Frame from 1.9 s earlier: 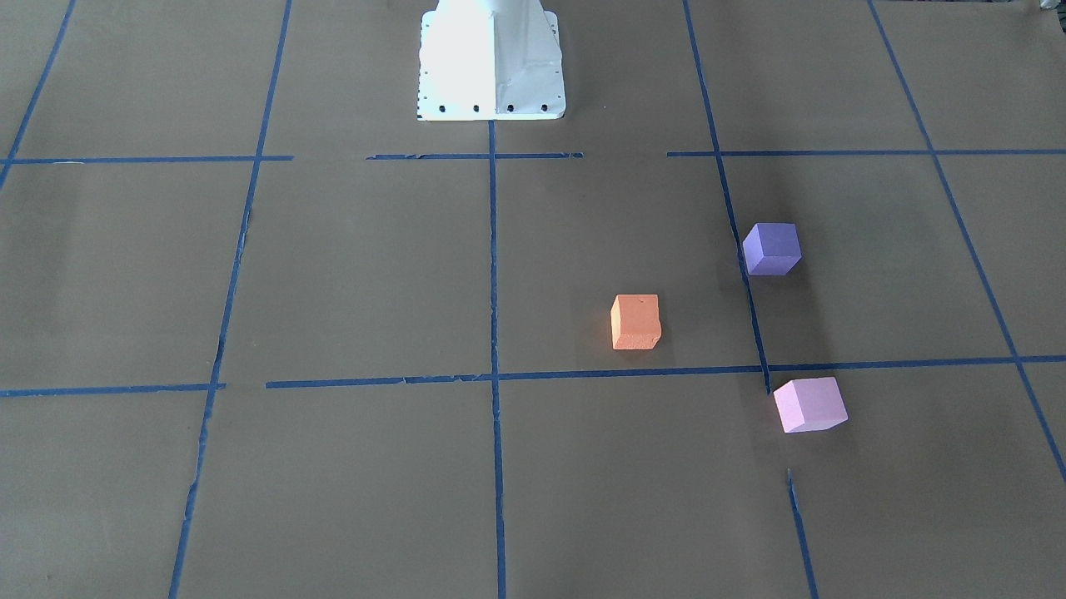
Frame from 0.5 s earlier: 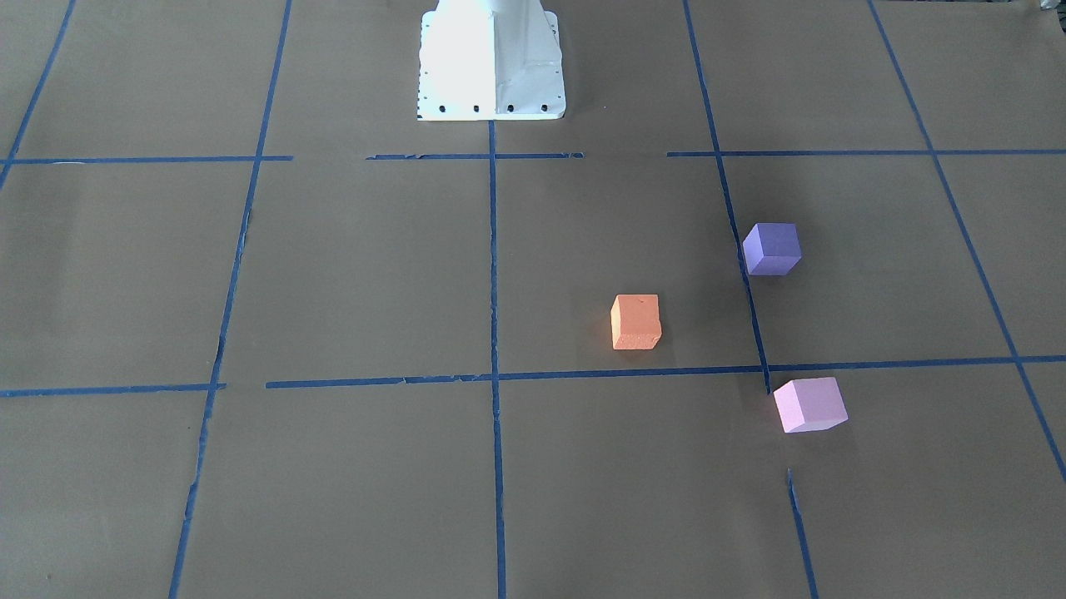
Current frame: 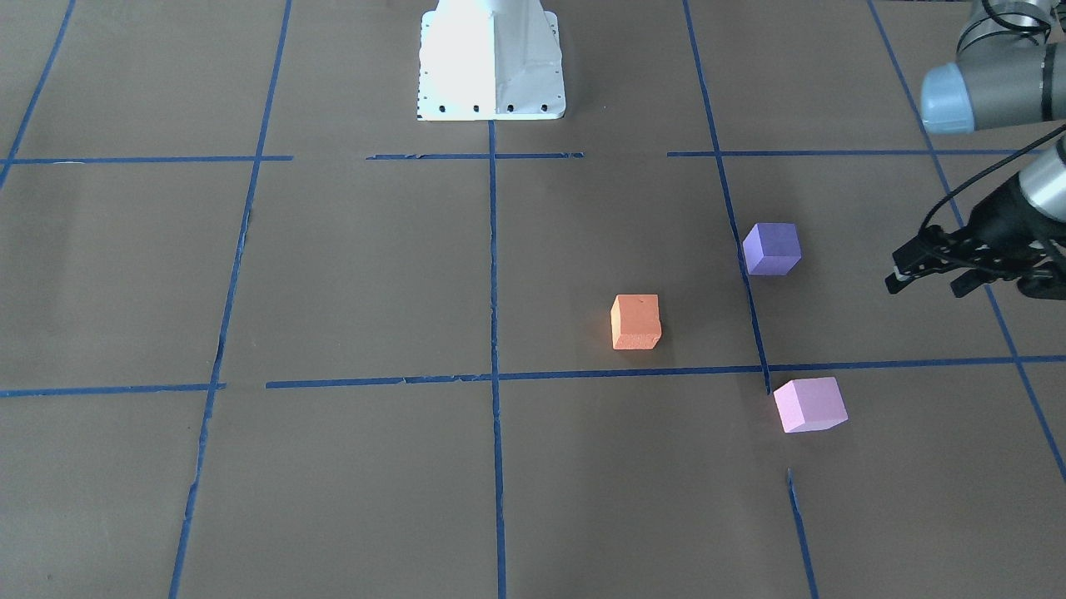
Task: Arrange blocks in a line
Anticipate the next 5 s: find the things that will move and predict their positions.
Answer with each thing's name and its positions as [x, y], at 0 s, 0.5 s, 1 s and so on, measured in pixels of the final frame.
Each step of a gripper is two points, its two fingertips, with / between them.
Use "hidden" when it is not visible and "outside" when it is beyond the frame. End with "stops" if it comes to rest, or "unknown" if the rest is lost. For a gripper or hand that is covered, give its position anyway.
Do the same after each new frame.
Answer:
orange block: [635, 321] [635, 321] [635, 321] [635, 321] [635, 321] [635, 323] [637, 324] [697, 316] [755, 308] [806, 301] [813, 311]
robot's left gripper: [952, 294]/[891, 289] [742, 303]/[683, 301] [679, 310]/[620, 309] [675, 318]/[616, 316] [666, 320]/[608, 318] [659, 317]/[603, 315] [645, 320]/[609, 318] [656, 321]/[621, 320] [768, 302]/[732, 300] [822, 294]/[787, 292] [820, 307]/[786, 305]

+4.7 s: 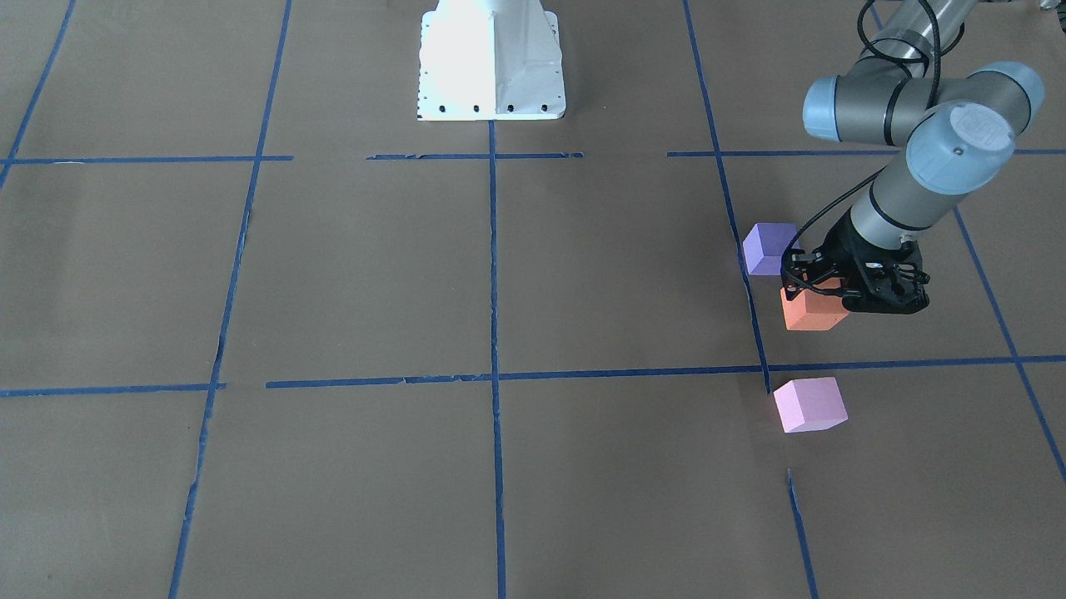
orange block: [816, 303] [811, 318] [805, 328] [798, 328] stops
robot's left gripper: [822, 299]/[787, 297] [817, 317]/[783, 315] [814, 325]/[781, 324] [799, 325]/[767, 324] [793, 325]/[762, 324] [798, 324]/[758, 323] [806, 322]/[752, 320] [816, 303]/[759, 298] [897, 282]/[834, 284] [941, 285]/[874, 279] outside/[1046, 279]

